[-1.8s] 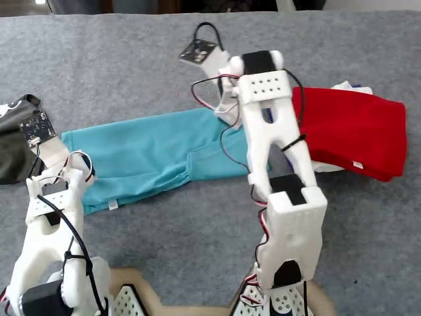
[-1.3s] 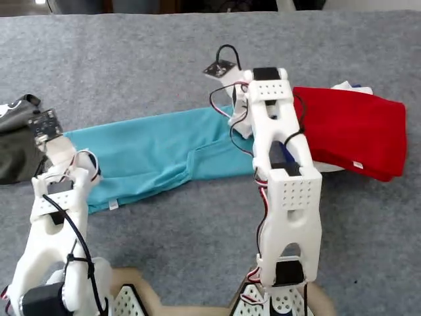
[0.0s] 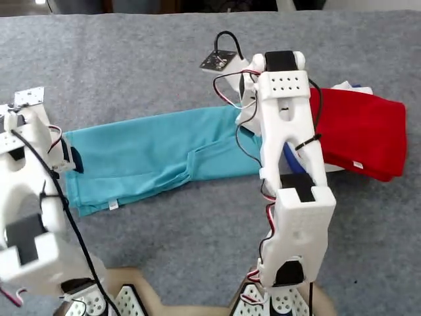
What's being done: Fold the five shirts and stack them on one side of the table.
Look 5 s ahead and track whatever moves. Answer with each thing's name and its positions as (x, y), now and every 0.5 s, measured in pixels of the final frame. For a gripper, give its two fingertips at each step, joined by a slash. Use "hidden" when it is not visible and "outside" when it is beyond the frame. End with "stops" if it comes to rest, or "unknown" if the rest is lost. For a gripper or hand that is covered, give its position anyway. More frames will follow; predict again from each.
teal shirt: (162, 155) (162, 155) (164, 155) (152, 155) (158, 153) (178, 150) (189, 150) stops
left gripper: (64, 177)/(82, 172) (68, 182)/(88, 176) (83, 178)/(89, 176) (66, 162)/(71, 160) (95, 147)/(100, 146) (161, 131)/(166, 131) (204, 131)/(209, 132) (220, 140)/(226, 140) (216, 121)/(237, 115) (137, 90)/(160, 82) (82, 109)/(102, 101)
right gripper: (253, 136)/(259, 134) (245, 138)/(251, 136) (245, 130)/(251, 128) (264, 115)/(270, 113) (296, 103)/(302, 102) (338, 92)/(344, 93) (360, 95)/(367, 97) (364, 97)/(370, 99) (360, 94)/(366, 96) (283, 107)/(290, 107) (216, 127)/(225, 123)

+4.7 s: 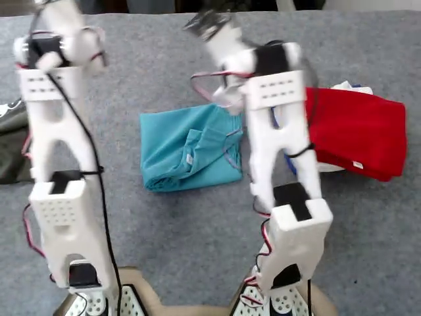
left gripper: (86, 74)/(106, 66) (80, 132)/(99, 124) (90, 154)/(105, 147) (100, 175)/(112, 169) (104, 184)/(114, 178) (104, 184)/(114, 178) (104, 184)/(114, 178) (132, 147)/(143, 144) (157, 132)/(165, 132) (153, 128)/(161, 128) (151, 103)/(162, 101)
right gripper: (234, 117)/(241, 114) (205, 134)/(214, 130) (199, 137)/(208, 133) (193, 141)/(201, 136) (199, 143)/(204, 140) (228, 140)/(233, 137) (229, 146)/(235, 143) (234, 162)/(240, 159) (243, 149)/(249, 147) (239, 173)/(245, 171) (243, 159)/(249, 157)

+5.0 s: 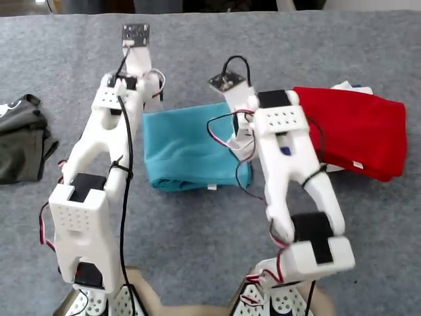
left gripper: (151, 103)/(162, 101) (141, 103)/(152, 103) (155, 175)/(164, 176) (153, 193)/(162, 196) (155, 168)/(165, 169) (149, 155)/(158, 155) (144, 142)/(151, 141) (141, 136)/(148, 135) stops
right gripper: (243, 159)/(249, 157) (246, 128)/(252, 125) (234, 114)/(239, 112) (235, 117)/(241, 115) (240, 105)/(246, 103) (239, 105)/(245, 103) (237, 105)/(243, 103) (243, 102)/(249, 101) (252, 98)/(259, 97) (246, 129)/(253, 127) (240, 172)/(246, 170)

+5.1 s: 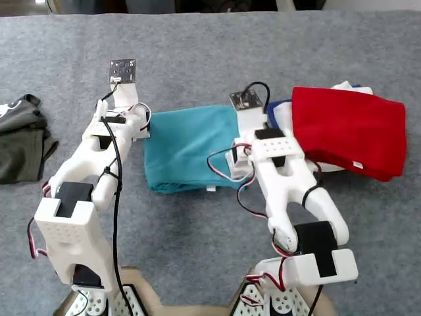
teal shirt: (197, 148) (197, 148) (197, 148) (197, 148) (197, 148) (197, 148) (200, 143) (219, 126) (286, 111) (329, 113) (343, 120)
left gripper: (141, 135)/(148, 134) (141, 135)/(148, 134) (141, 135)/(148, 134) (141, 135)/(148, 134) (141, 135)/(148, 134) (140, 134)/(147, 133) (127, 125)/(135, 123) (87, 102)/(97, 97) (83, 103)/(93, 98) stops
right gripper: (239, 178)/(246, 177) (249, 165)/(259, 164) (236, 168)/(249, 169) (224, 172)/(239, 173) (222, 173)/(235, 175) (231, 173)/(238, 174) (237, 162)/(243, 163) (255, 129)/(261, 130) (321, 113)/(326, 114) (370, 125)/(375, 127) (385, 136)/(390, 139)

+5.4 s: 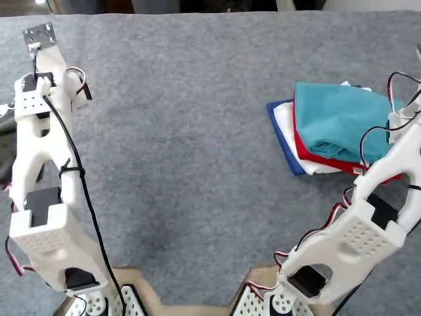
dark olive shirt: (20, 142) (20, 142) (20, 142) (27, 140) (57, 135) (153, 140) (170, 165) (170, 165) (130, 146) (107, 142) (98, 147)
left gripper: (82, 104)/(91, 99) (42, 129)/(54, 125) (19, 160)/(32, 155) (40, 146)/(49, 142) (101, 124)/(107, 123) (199, 147)/(207, 149) (151, 122)/(181, 117) (149, 149)/(157, 147) (83, 140)/(90, 137) (48, 149)/(54, 146) (35, 167)/(41, 163)
right gripper: (397, 145)/(402, 148) (394, 136)/(404, 142) (381, 128)/(392, 134) (377, 126)/(388, 132) (378, 126)/(388, 132) (368, 109)/(378, 114) (330, 120)/(341, 124) (296, 163)/(307, 165) (266, 166)/(278, 166) (220, 160)/(232, 158) (168, 145)/(182, 139)

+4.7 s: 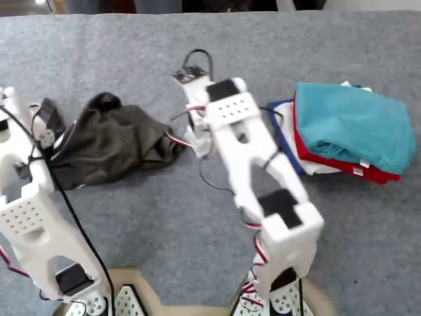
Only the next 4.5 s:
dark olive shirt: (103, 144) (98, 149) (98, 151) (101, 155) (106, 160) (106, 160) (107, 161) (107, 161) (106, 156) (107, 150)
left gripper: (42, 157)/(48, 155) (36, 170)/(42, 167) (37, 176)/(43, 173) (35, 177)/(41, 174) stops
right gripper: (197, 155)/(209, 152) (163, 148)/(176, 142) (158, 155)/(168, 151) (170, 170)/(176, 167) (182, 181)/(188, 177) (177, 169)/(185, 165) (167, 166)/(178, 162) (156, 165)/(170, 161) (156, 160)/(166, 157) (174, 141)/(179, 139)

